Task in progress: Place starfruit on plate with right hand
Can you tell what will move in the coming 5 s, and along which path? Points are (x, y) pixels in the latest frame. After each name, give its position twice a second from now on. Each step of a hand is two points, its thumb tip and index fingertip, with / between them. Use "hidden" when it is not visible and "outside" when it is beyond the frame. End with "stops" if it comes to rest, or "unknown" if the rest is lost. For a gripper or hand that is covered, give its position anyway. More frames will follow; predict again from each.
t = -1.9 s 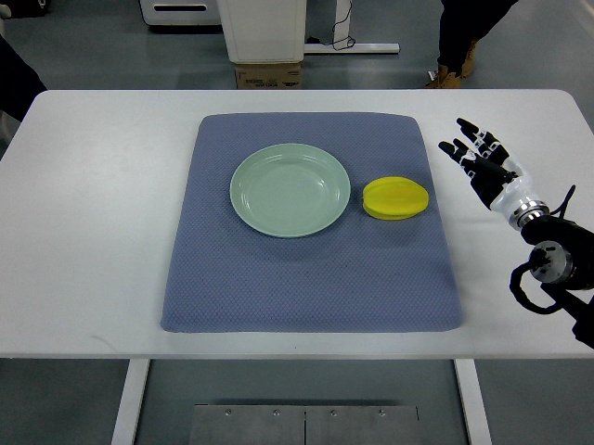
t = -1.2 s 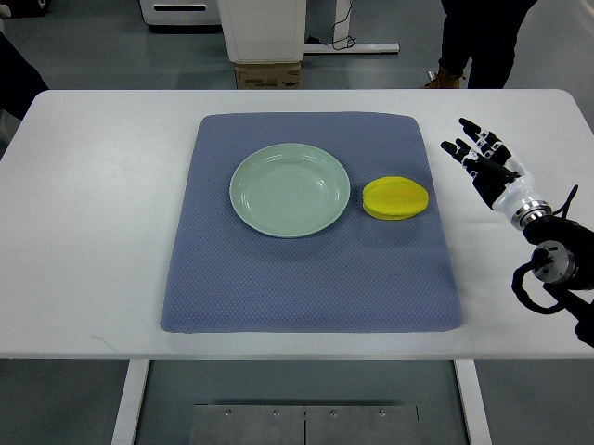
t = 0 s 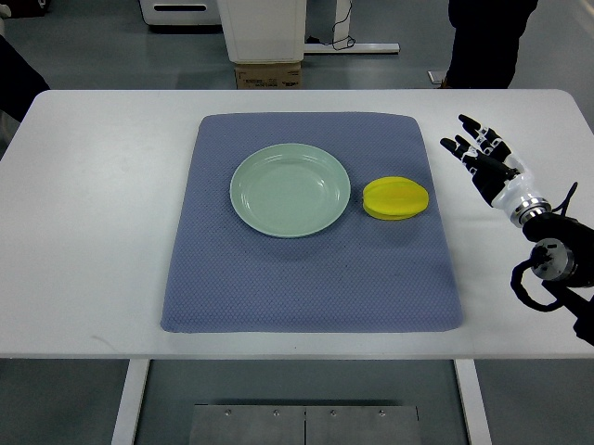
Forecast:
five-fingered robot hand: (442, 141)/(460, 117) (439, 144)/(458, 120) (438, 143)/(458, 121) (444, 138)/(466, 117) (449, 133)/(471, 108) (444, 131)/(464, 96) (439, 152)/(451, 102) (408, 202)/(412, 147) (385, 222)/(386, 166) (378, 228)/(377, 172) (380, 232)/(379, 178)

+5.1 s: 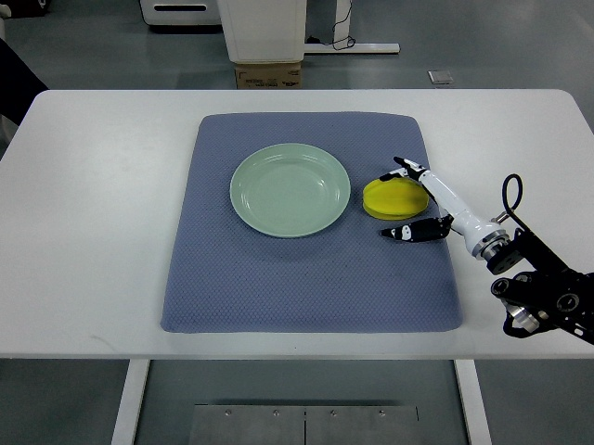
yellow starfruit: (395, 198) (396, 197) (393, 194) (400, 178) (426, 147) (424, 131) (368, 130) (315, 142) (301, 161) (301, 167) (301, 167)
five-fingered robot hand: (381, 233)/(381, 179) (384, 222)/(381, 177) (382, 209)/(381, 174) (389, 192)/(390, 157) (414, 162)/(419, 125) (413, 146)/(418, 109) (358, 146)/(362, 107) (305, 158)/(309, 119) (291, 175)/(293, 138) (291, 181)/(294, 144) (291, 184)/(292, 143)

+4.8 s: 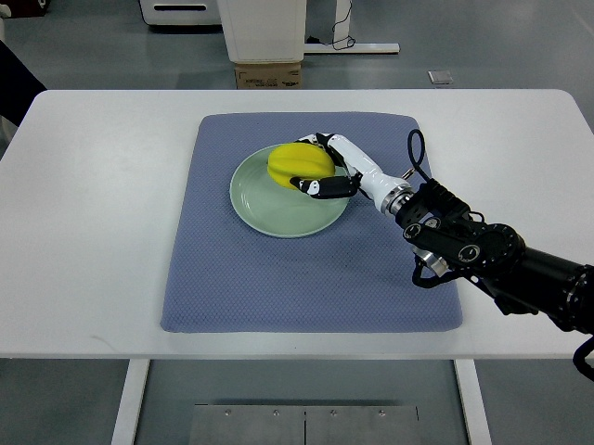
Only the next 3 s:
five-fingered robot hand: (291, 181)/(293, 144) (290, 191)/(290, 142) (306, 189)/(308, 136) (338, 174)/(349, 124) (382, 154)/(402, 111) (429, 134)/(453, 105) (454, 123)/(478, 105)

